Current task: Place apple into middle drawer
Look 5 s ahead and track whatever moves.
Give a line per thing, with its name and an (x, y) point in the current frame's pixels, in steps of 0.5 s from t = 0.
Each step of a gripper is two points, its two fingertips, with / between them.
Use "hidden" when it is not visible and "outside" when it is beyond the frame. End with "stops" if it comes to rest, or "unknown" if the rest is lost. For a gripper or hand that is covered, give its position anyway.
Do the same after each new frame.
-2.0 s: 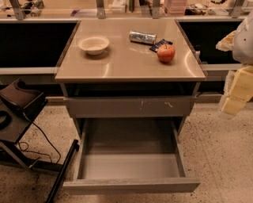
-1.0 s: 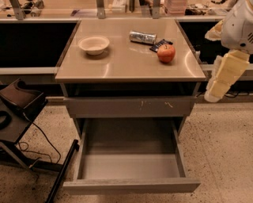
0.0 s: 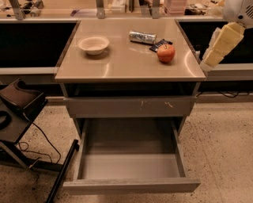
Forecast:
yellow-fingered robot gripper: (205, 69)/(204, 63) (206, 62)/(207, 56) (211, 44)/(215, 36) (210, 32)/(214, 25) (209, 31)/(212, 24) (197, 40)/(201, 33) (187, 48)/(191, 41) (183, 49)/(186, 41) (178, 50)/(182, 42) (173, 51)/(177, 43) (170, 53)/(174, 44)

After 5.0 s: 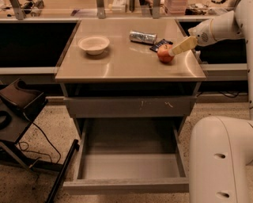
red apple: (166, 54) (166, 54) (167, 53) (167, 52) (168, 52) (170, 52) (179, 48) (209, 32) (236, 27) (207, 80) (193, 104)
yellow-fingered robot gripper: (170, 53)/(174, 44) (164, 57)/(169, 46) (162, 57)/(166, 46) (162, 55)/(166, 46) (162, 55)/(166, 46) (165, 55)/(168, 45) (175, 51)/(177, 42) (203, 35)/(204, 28) (228, 30)/(228, 23) (203, 81)/(204, 75) (189, 105)/(191, 98)

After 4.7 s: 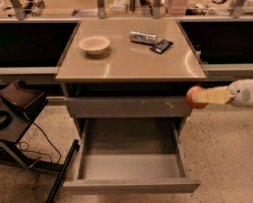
red apple: (197, 98) (190, 107) (183, 117) (173, 129) (159, 146) (159, 142) (152, 147) (143, 152) (141, 155) stops
yellow-fingered robot gripper: (194, 98)/(195, 92) (187, 108)/(188, 101) (179, 119)/(181, 111) (169, 132)/(171, 123) (153, 151)/(157, 140) (153, 148)/(157, 136) (146, 152)/(150, 141) (138, 158)/(142, 146) (136, 160)/(140, 149) stops

